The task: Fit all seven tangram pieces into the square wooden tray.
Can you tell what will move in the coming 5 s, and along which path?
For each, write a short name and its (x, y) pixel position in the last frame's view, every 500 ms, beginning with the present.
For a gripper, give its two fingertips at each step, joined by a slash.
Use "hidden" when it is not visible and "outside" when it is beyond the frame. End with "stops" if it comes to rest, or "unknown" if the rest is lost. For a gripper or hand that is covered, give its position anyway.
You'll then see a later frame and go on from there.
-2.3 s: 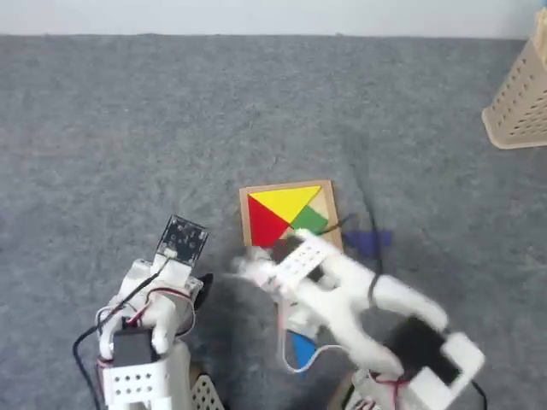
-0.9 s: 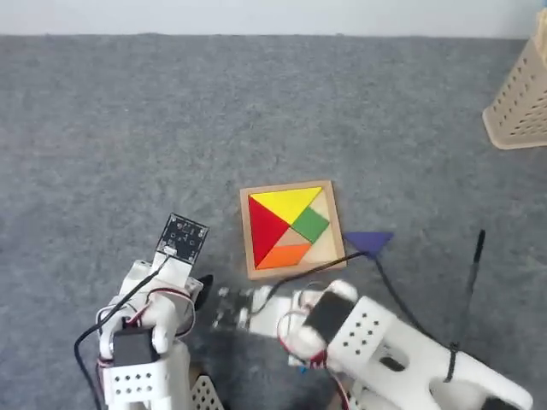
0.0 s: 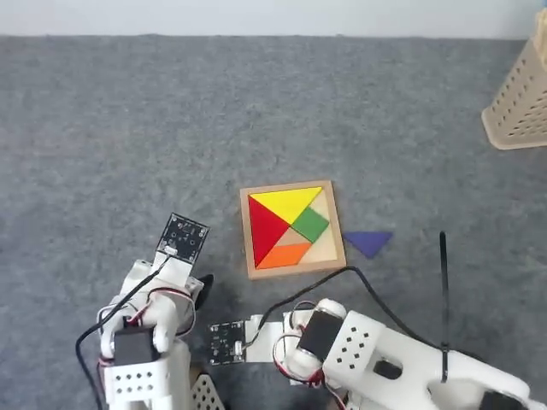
right gripper: (304, 359)/(304, 332) (310, 356)/(306, 334) (308, 350)/(308, 331) (307, 336)/(313, 319) (304, 332)/(312, 316) (300, 342)/(304, 329) (307, 327)/(313, 318) (319, 307)/(326, 298) (324, 305)/(331, 297) (329, 303)/(336, 296) (328, 301)/(336, 294)

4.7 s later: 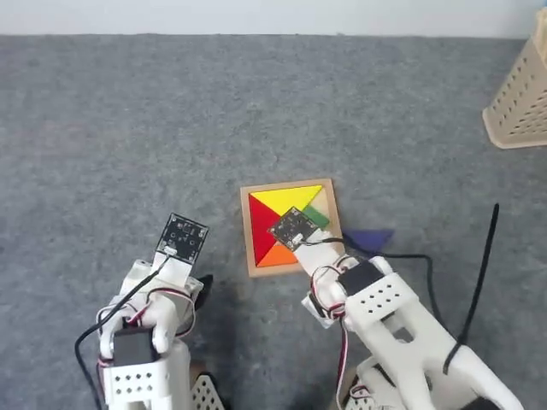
small blue triangle: hidden hidden hidden hidden (350, 232) (346, 212) (334, 199) (332, 196) (336, 198) (334, 200) (328, 201)
right gripper: (331, 302)/(338, 296) (326, 300)/(334, 293) (329, 293)/(337, 286) (339, 278)/(346, 272) (348, 246)/(356, 241) (344, 209)/(353, 204) (331, 192)/(340, 188) (329, 189)/(338, 185) (332, 190)/(341, 187) (330, 194)/(340, 190) (325, 197)/(336, 193)

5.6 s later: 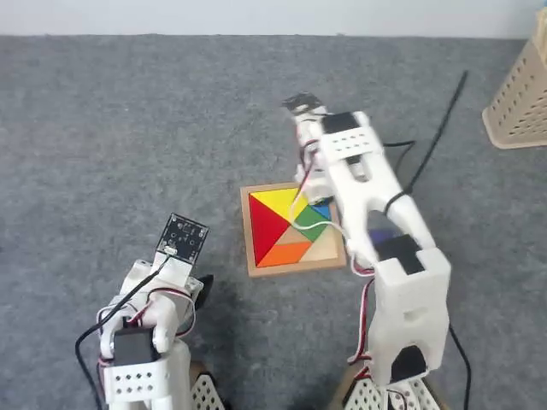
purple triangle: (368, 238) (368, 238) (368, 238) (369, 243) (376, 251) (382, 251) (383, 251) (382, 251) (368, 246) (347, 236) (327, 229)
right gripper: (320, 202)/(332, 197) (359, 224)/(371, 217) (368, 247)/(376, 228) (368, 249)/(376, 232) (373, 253)/(381, 239) (379, 238)/(392, 230) (377, 248)/(390, 238) (375, 255)/(387, 245) (362, 251)/(373, 241) (341, 241)/(352, 232) (323, 234)/(332, 225)

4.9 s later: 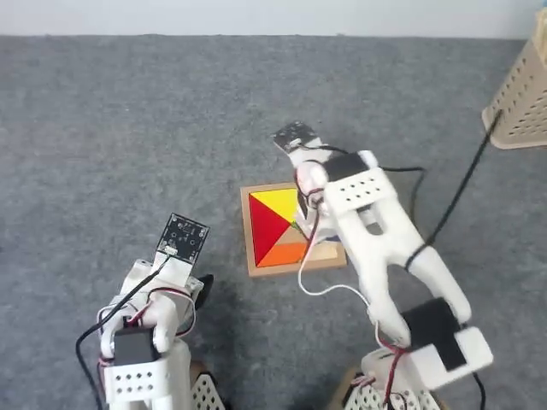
purple triangle: (330, 229) (314, 228) (303, 225) (300, 223) (300, 223) (300, 223) (301, 224) (306, 228) (320, 230) (326, 231) (327, 234)
right gripper: (324, 233)/(335, 225) (319, 239)/(321, 225) (315, 240)/(311, 222) (310, 229)/(309, 213) (300, 215)/(307, 203) (289, 221)/(301, 211) (288, 226)/(299, 216) (293, 229)/(304, 220) (307, 223)/(318, 216) (318, 219)/(330, 212) (323, 227)/(335, 220)

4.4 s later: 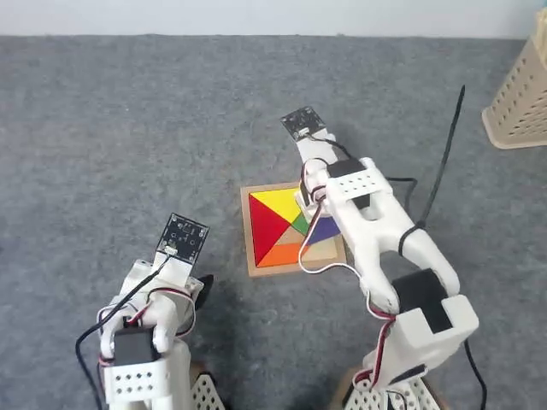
purple triangle: (326, 230) (327, 234) (328, 237) (327, 238) (323, 245) stops
right gripper: (317, 217)/(329, 210) (322, 225)/(334, 218) (328, 231)/(340, 224) (335, 230)/(347, 224) (325, 239)/(337, 233) (320, 248)/(332, 241) (329, 235)/(341, 229) (327, 240)/(339, 234) (330, 246)/(342, 240) (357, 252)/(366, 246) (374, 264)/(382, 259)

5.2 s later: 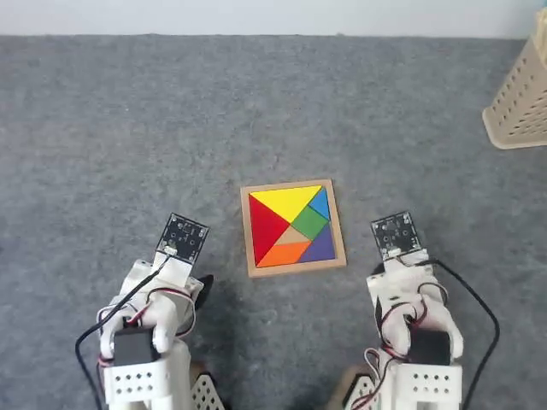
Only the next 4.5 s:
right gripper: (374, 272)/(382, 266) (374, 287)/(382, 283) stops

